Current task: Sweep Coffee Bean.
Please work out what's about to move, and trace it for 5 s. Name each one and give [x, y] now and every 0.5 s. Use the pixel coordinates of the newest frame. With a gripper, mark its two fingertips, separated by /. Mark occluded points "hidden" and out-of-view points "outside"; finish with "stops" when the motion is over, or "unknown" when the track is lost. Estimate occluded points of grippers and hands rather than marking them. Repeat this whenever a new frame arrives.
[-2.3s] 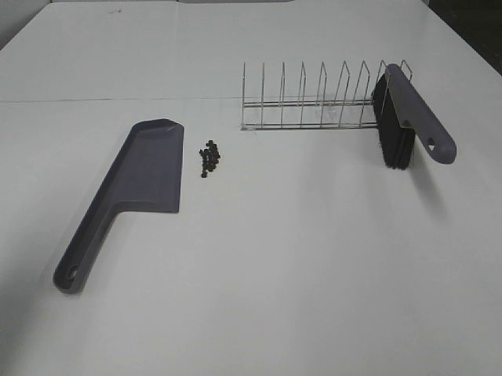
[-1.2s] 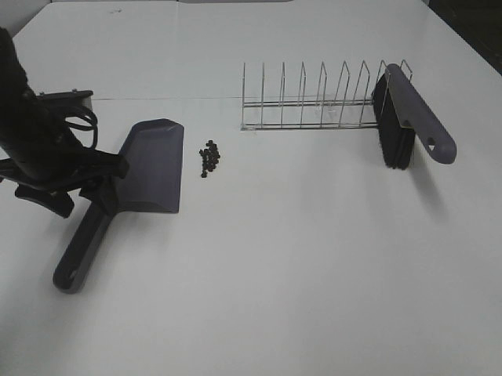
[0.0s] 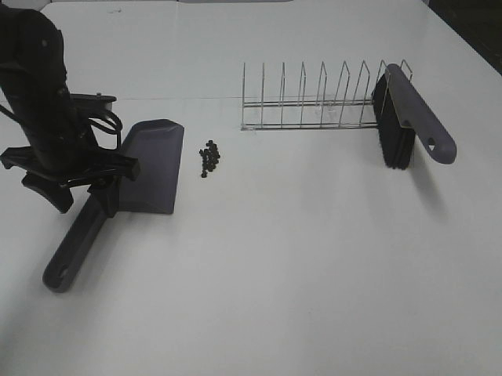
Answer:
dark gray dustpan: [122, 194] [126, 195] [130, 196] [116, 163] [115, 158] [115, 158] [120, 159] stops
gray brush with black bristles: [409, 119] [409, 119] [409, 119] [409, 119] [409, 119] [409, 119] [409, 119] [410, 119] [424, 119] [430, 83] [436, 47]
left gripper: [64, 211]/[111, 216] [72, 224]/[108, 229] [80, 237]/[104, 241] [66, 206]/[89, 210] [64, 202]/[87, 207] [64, 202]/[88, 207] [71, 204]/[95, 208] stops
right gripper: outside outside outside outside outside outside [399, 51]/[442, 52] [391, 92]/[424, 94] [400, 104]/[424, 102] [406, 69]/[430, 64] [413, 33]/[437, 27]

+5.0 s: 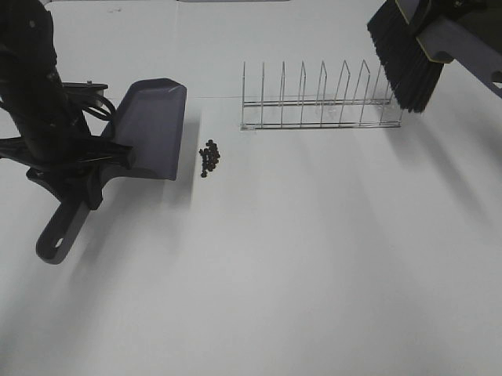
dark gray dustpan: [120, 159] [125, 178] [130, 196] [132, 204] stops
gray brush with black bristles: [436, 47] [397, 90] [358, 133] [345, 150] [350, 150] [355, 149] [359, 149] [364, 148] [369, 147] [374, 147] [379, 146]
dark coffee beans: [209, 157] [209, 157] [209, 157] [208, 158] [205, 159] [203, 160] [200, 162] [197, 163] [195, 164] [192, 165] [189, 166]
left gripper: [71, 204]/[95, 208] [75, 222]/[99, 227] [79, 240]/[104, 245] [81, 247]/[106, 252] stops
right gripper: [413, 33]/[437, 27] [370, 77]/[393, 71] [327, 122]/[349, 116] [314, 140]/[336, 134] [320, 140]/[342, 135] [326, 141]/[348, 135] [332, 141]/[355, 135] [339, 142]/[361, 136] [345, 142]/[367, 136] [351, 142]/[374, 137] [357, 143]/[380, 137]

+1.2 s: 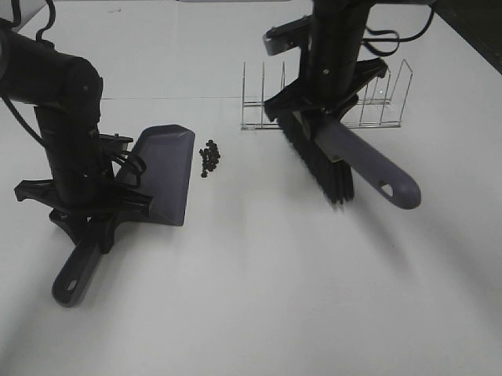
gray brush with black bristles: [342, 150] [347, 150] [352, 149] [357, 149] [361, 148] [366, 148] [371, 147] [376, 147] [381, 146] [385, 146] [390, 145]
dark coffee beans: [209, 157] [207, 159] [204, 160] [201, 161] [199, 162] [196, 163] [193, 164] [191, 166] [188, 167] [185, 168] [183, 169]
right gripper: [310, 139]/[332, 134] [316, 140]/[338, 134] [322, 140]/[344, 135] [329, 141]/[351, 135] [335, 141]/[357, 136] [341, 142]/[363, 136] [347, 142]/[370, 136] [353, 143]/[376, 137] [360, 143]/[382, 137] [366, 144]/[389, 138] [372, 144]/[395, 138]

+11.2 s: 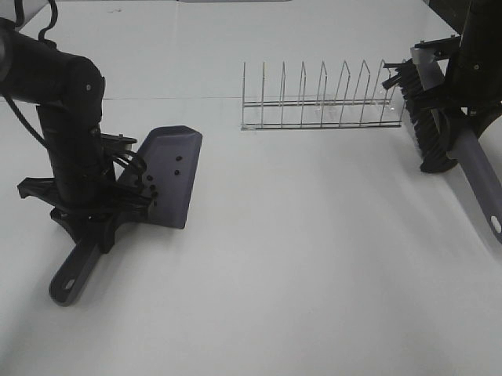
dark gray dustpan: [134, 204] [134, 204] [135, 204] [135, 204] [136, 204] [136, 204] [136, 204] [137, 204] [137, 204] [143, 195] [169, 161]
gray brush with black bristles: [450, 139] [447, 140] [444, 141] [440, 142] [437, 143] [434, 144] [430, 145] [427, 146] [424, 147] stops
dark coffee beans: [150, 183] [150, 183] [150, 183] [151, 183] [151, 183] [151, 183] [151, 183] [152, 183] [152, 183] [157, 175] [176, 146]
left gripper: [81, 247]/[107, 252] [81, 247]/[107, 252] [81, 247]/[107, 252] [82, 247]/[107, 252] [82, 247]/[108, 252] [82, 247]/[108, 252] [82, 247]/[108, 252] [83, 247]/[109, 252] [83, 247]/[109, 252] [90, 239]/[116, 243] [121, 207]/[148, 211]
right gripper: [449, 150]/[474, 143] [445, 143]/[471, 137] [441, 136]/[469, 131] [437, 130]/[466, 125] [433, 123]/[463, 119] [429, 116]/[461, 113] [425, 110]/[458, 106] [421, 103]/[456, 100] [417, 96]/[453, 94] [415, 84]/[452, 83] [419, 51]/[460, 50]

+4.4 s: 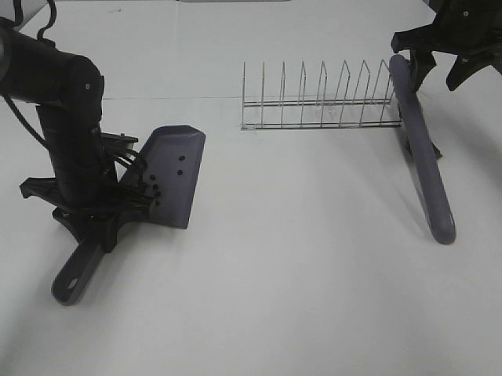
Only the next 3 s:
dark gray dustpan: [137, 204] [166, 159] [173, 189] [170, 192] stops
dark coffee beans: [152, 183] [174, 144] [177, 173] [174, 178] stops
left gripper: [83, 247]/[109, 251] [118, 206]/[144, 210] [127, 231]/[153, 235] [119, 236]/[163, 235] [93, 190]/[144, 190] [0, 135]/[46, 141] outside
right gripper: [414, 91]/[451, 89] [418, 59]/[458, 58] [424, 16]/[465, 16] [418, 36]/[461, 39] [438, 54]/[482, 56] outside outside

